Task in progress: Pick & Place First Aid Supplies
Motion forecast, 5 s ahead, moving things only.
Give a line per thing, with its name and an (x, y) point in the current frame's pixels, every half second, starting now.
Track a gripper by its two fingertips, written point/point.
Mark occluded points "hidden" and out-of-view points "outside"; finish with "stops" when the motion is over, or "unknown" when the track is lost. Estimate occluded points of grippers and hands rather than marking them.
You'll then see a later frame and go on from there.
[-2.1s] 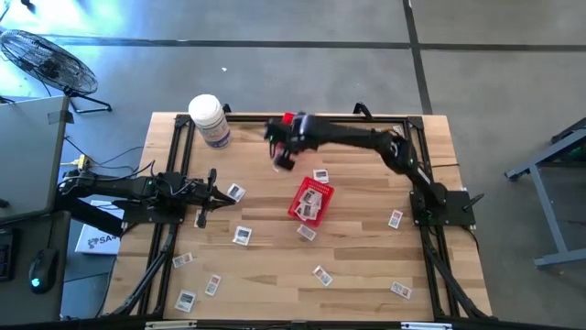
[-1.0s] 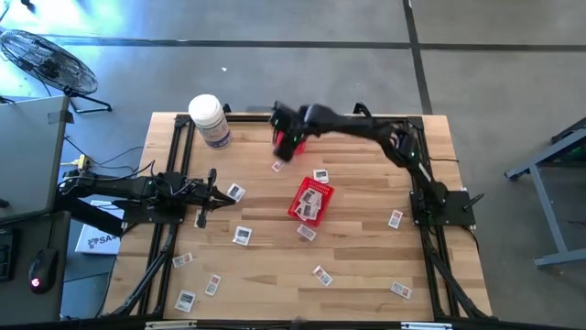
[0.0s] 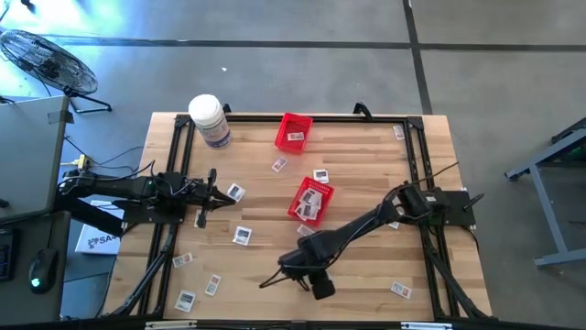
robot's right gripper: (315, 279)/(313, 272) (317, 276)/(314, 270) (315, 271)/(313, 266) (313, 270)/(310, 265) (311, 271)/(307, 266) (310, 269)/(307, 265) (308, 264)/(308, 263) (303, 259)/(303, 259) (281, 210)/(281, 210) (285, 142)/(285, 142) (264, 185)/(263, 180)

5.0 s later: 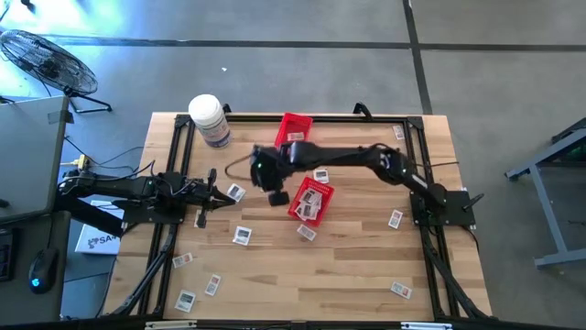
robot's right gripper: (264, 185)/(263, 180) (272, 192)/(271, 187) (277, 190)/(275, 185) (274, 194)/(272, 188) (272, 194)/(271, 188) (271, 194)/(270, 188) (273, 196)/(272, 190) (275, 192)/(274, 188) (276, 191)/(275, 190) (273, 190)/(273, 190) (271, 189)/(271, 189)

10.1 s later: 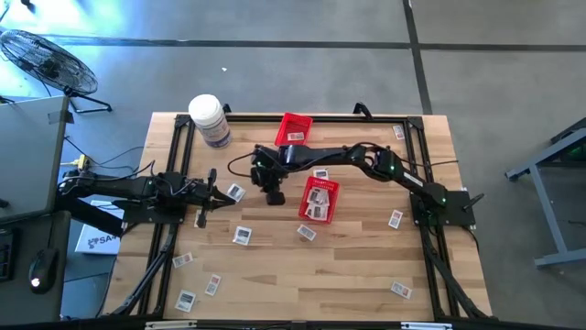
robot's right gripper: (261, 191)/(260, 187) (266, 187)/(265, 182) (271, 188)/(270, 184) (271, 185)/(271, 182) (273, 182)/(273, 182) (269, 176)/(269, 176) (281, 143)/(281, 143) (290, 139)/(291, 136) (266, 170)/(268, 165) (272, 165)/(276, 161) (274, 174)/(277, 170)

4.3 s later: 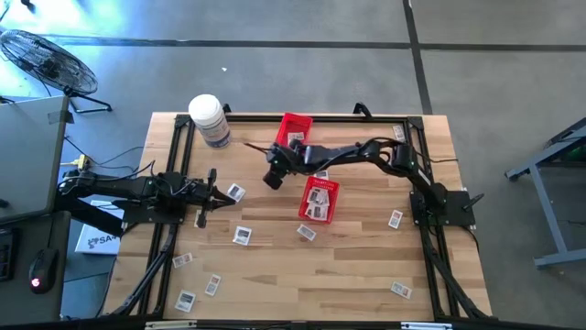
robot's right gripper: (273, 165)/(276, 162) (274, 170)/(277, 166) (275, 190)/(276, 186) (271, 187)/(273, 181) (274, 188)/(277, 179) (278, 188)/(281, 178) (282, 181)/(284, 178) (283, 178)/(283, 178) (276, 177)/(278, 174) (274, 175)/(277, 171) (280, 178)/(283, 173)

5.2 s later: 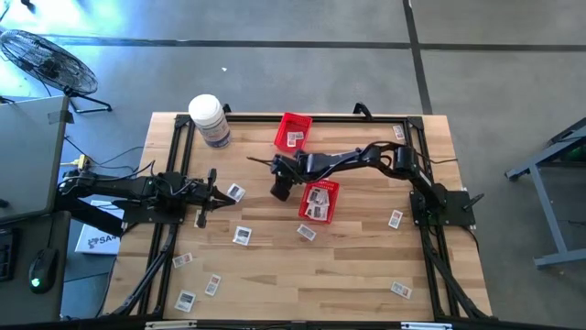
robot's right gripper: (280, 178)/(284, 173) (277, 177)/(281, 171) (278, 177)/(281, 171) (279, 176)/(281, 173) (279, 174)/(280, 174) (275, 170)/(275, 170) (272, 170)/(273, 168) (274, 175)/(277, 169) (275, 174)/(278, 168) (277, 175)/(279, 171) (279, 175)/(279, 174)

